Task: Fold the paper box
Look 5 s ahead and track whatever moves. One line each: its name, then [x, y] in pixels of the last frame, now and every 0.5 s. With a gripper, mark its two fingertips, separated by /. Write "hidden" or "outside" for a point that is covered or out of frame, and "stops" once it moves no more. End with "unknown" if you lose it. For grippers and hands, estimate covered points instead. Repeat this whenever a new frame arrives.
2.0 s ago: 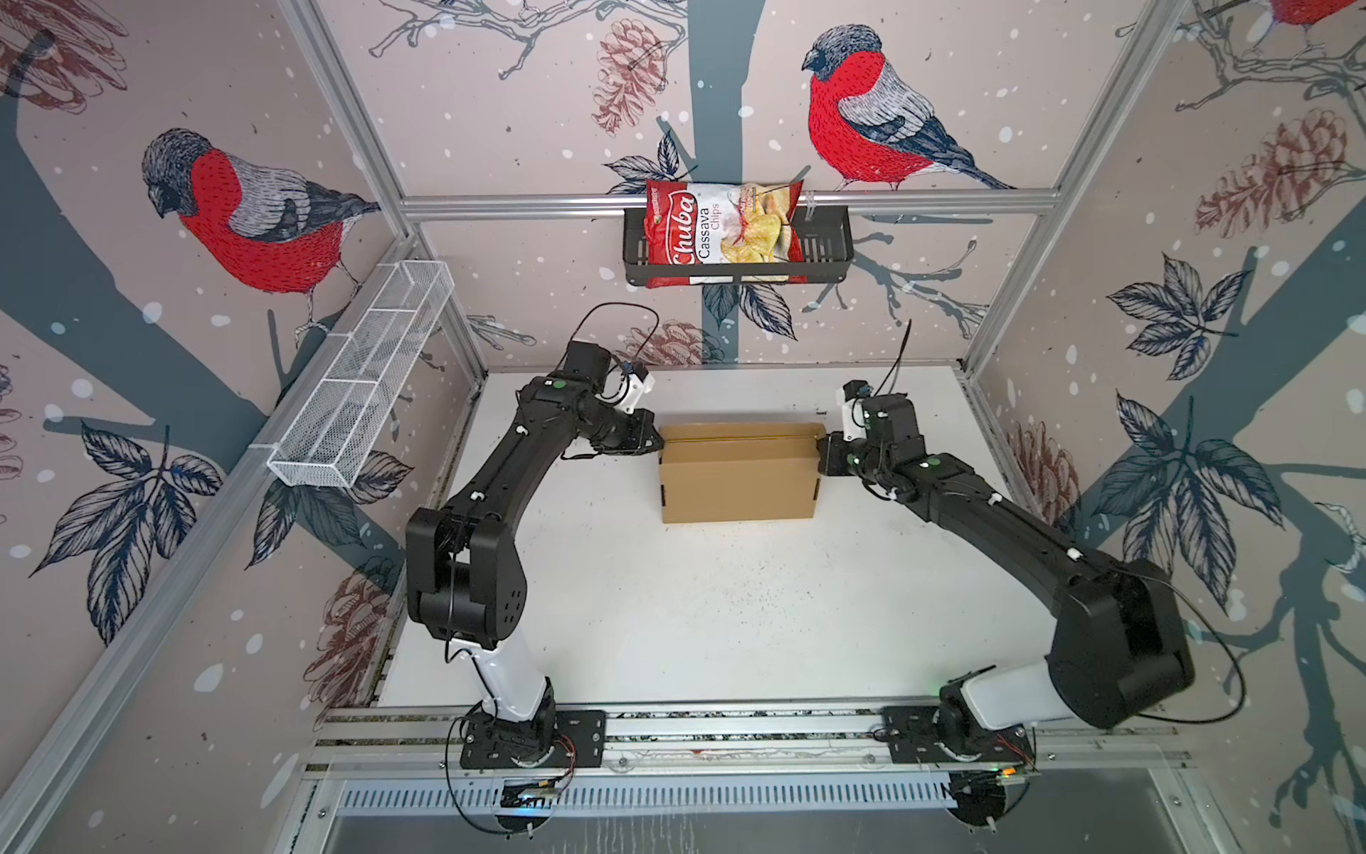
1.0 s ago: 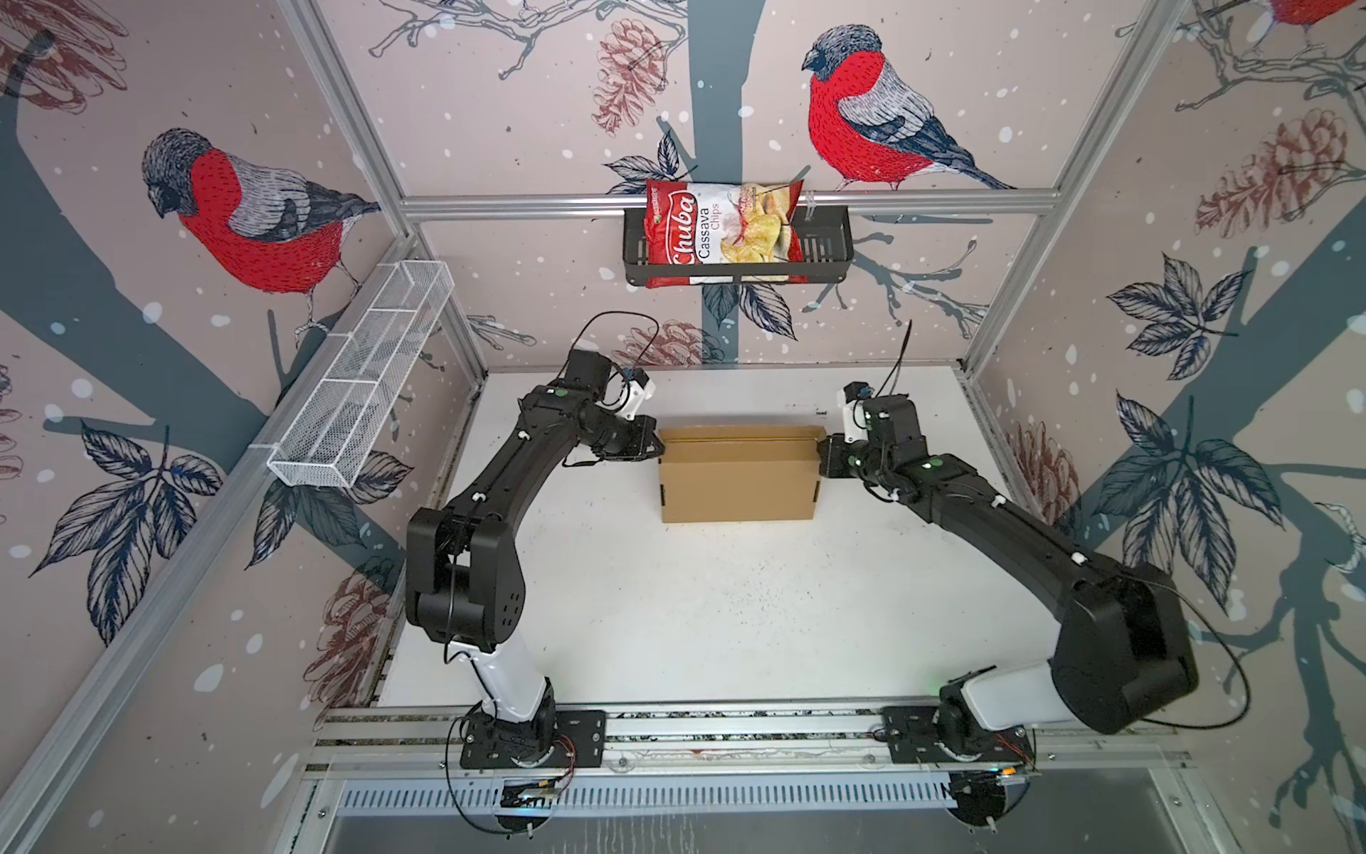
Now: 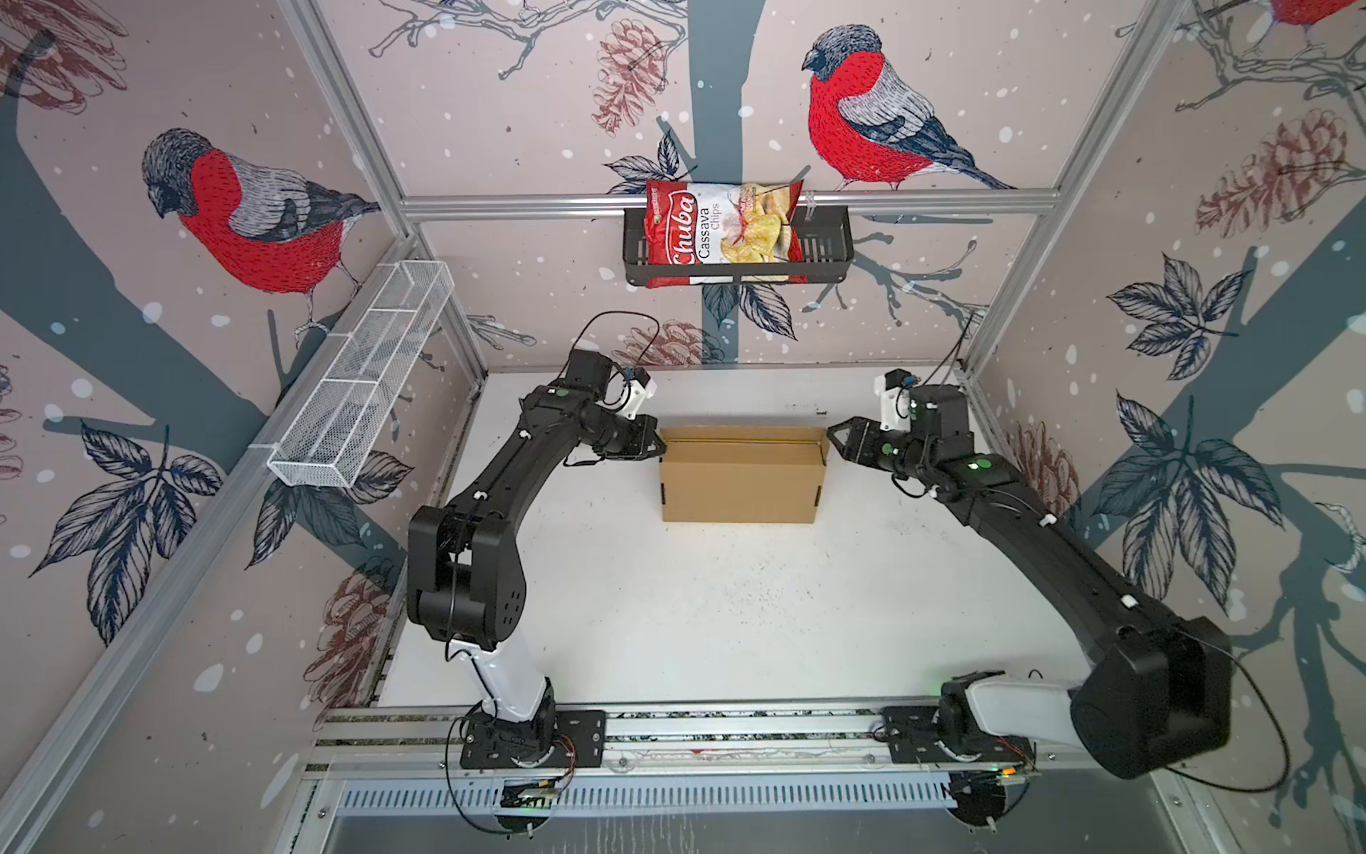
robot's right gripper: [829, 431]/[850, 437] [817, 426]/[836, 443] [818, 447]/[832, 464] [790, 450]/[829, 435] [767, 460]/[792, 414] [755, 475]/[768, 427] [757, 477]/[765, 440] stops

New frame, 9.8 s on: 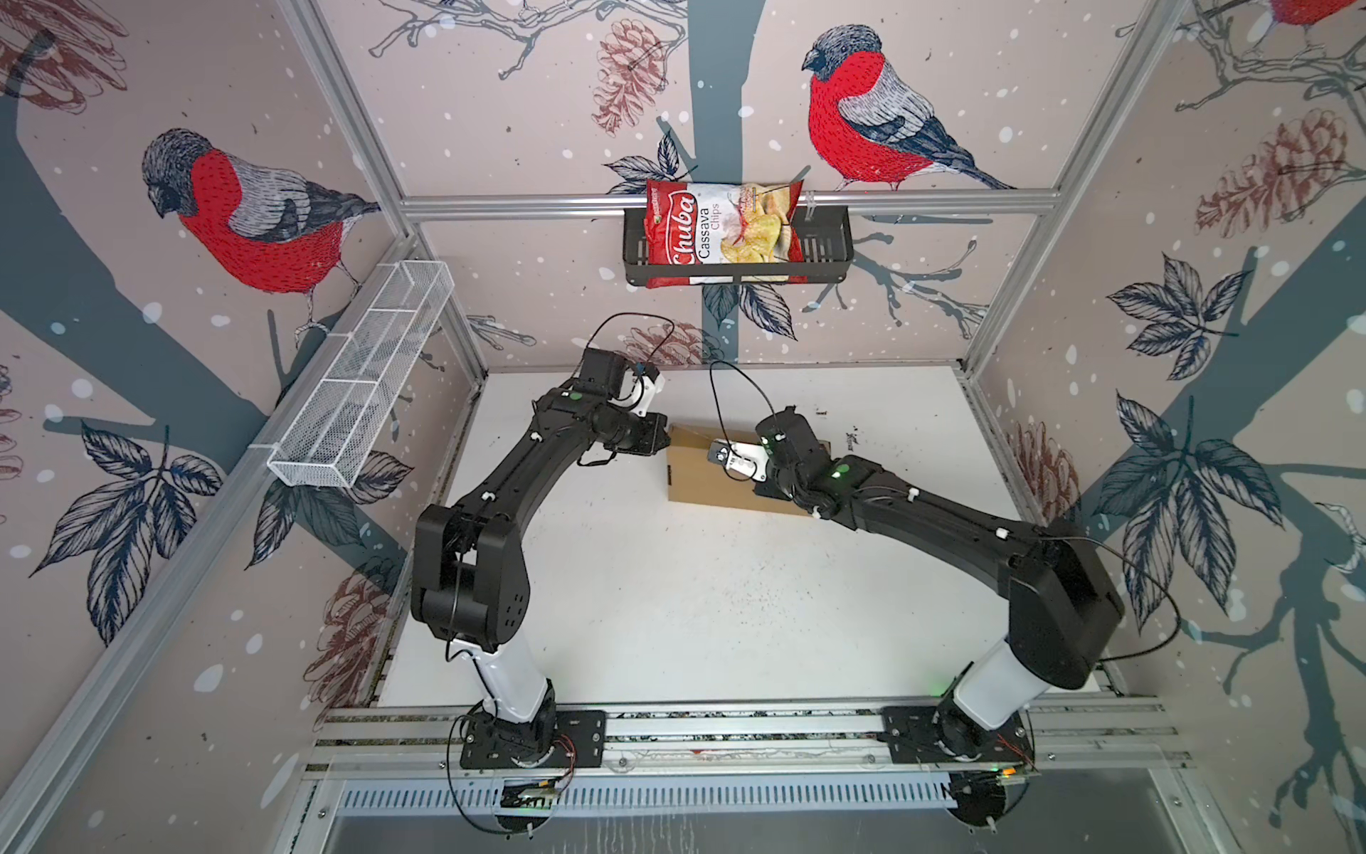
robot's right gripper: [759, 460]/[763, 446] [759, 460]/[763, 447] [758, 460]/[762, 446] [757, 461]/[761, 447] [756, 463]/[761, 446] [757, 466]/[763, 446] [762, 461]/[774, 429] [899, 400]/[907, 401] [837, 437]/[855, 451] [823, 454]/[835, 462] [827, 443]/[842, 453]

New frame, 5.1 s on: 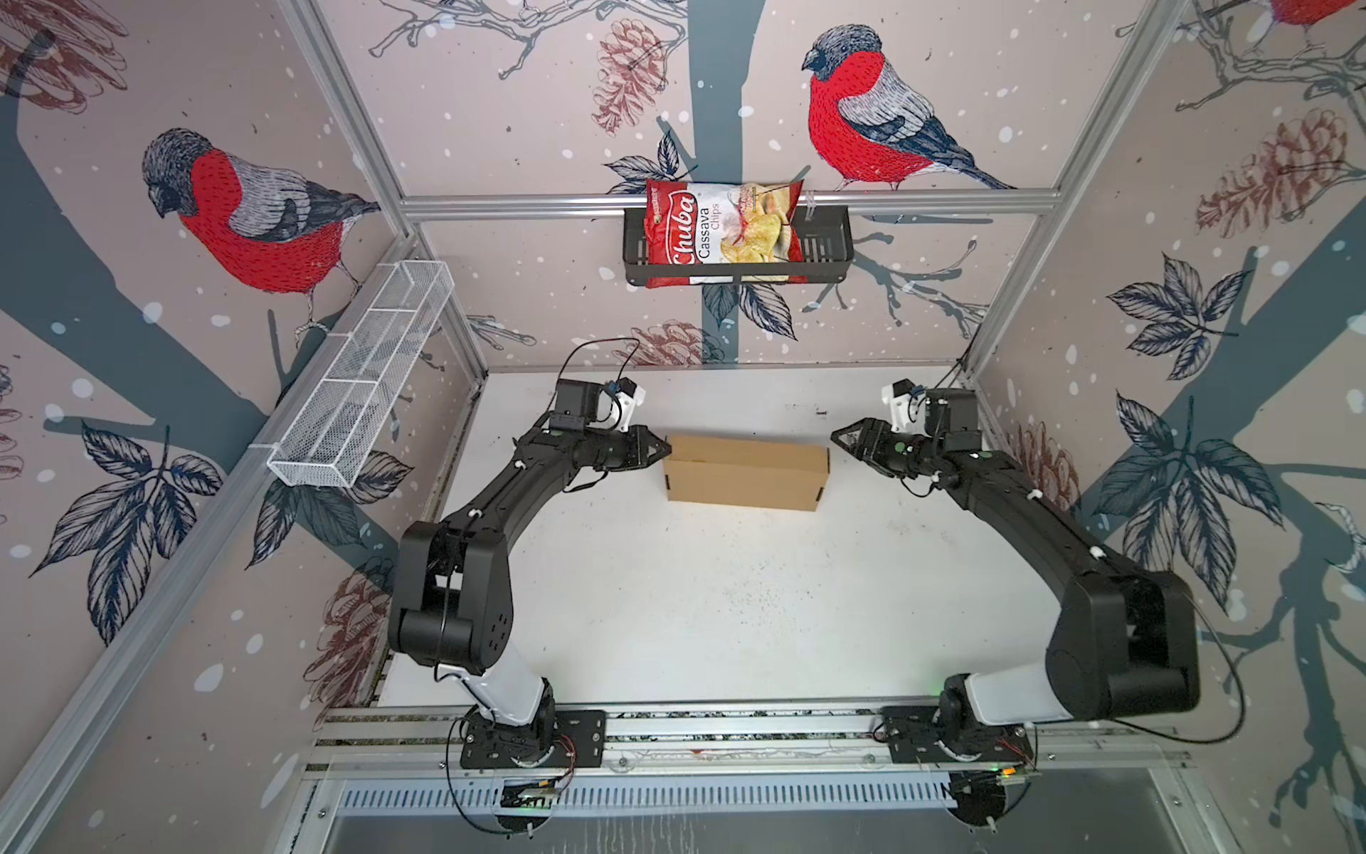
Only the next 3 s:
brown cardboard box: [747, 470] [749, 490] stops
robot's left gripper: [664, 452]/[669, 451] [635, 482]/[658, 480] [582, 466]/[624, 467] [526, 497]/[573, 488] [529, 496]/[578, 491] [508, 488]/[561, 474] [508, 489]/[560, 474]
robot's right gripper: [833, 436]/[851, 447] [839, 442]/[863, 452] [921, 441]/[969, 465] [956, 471]/[1009, 500] [926, 477]/[978, 497] [918, 471]/[971, 488] [918, 471]/[971, 488]

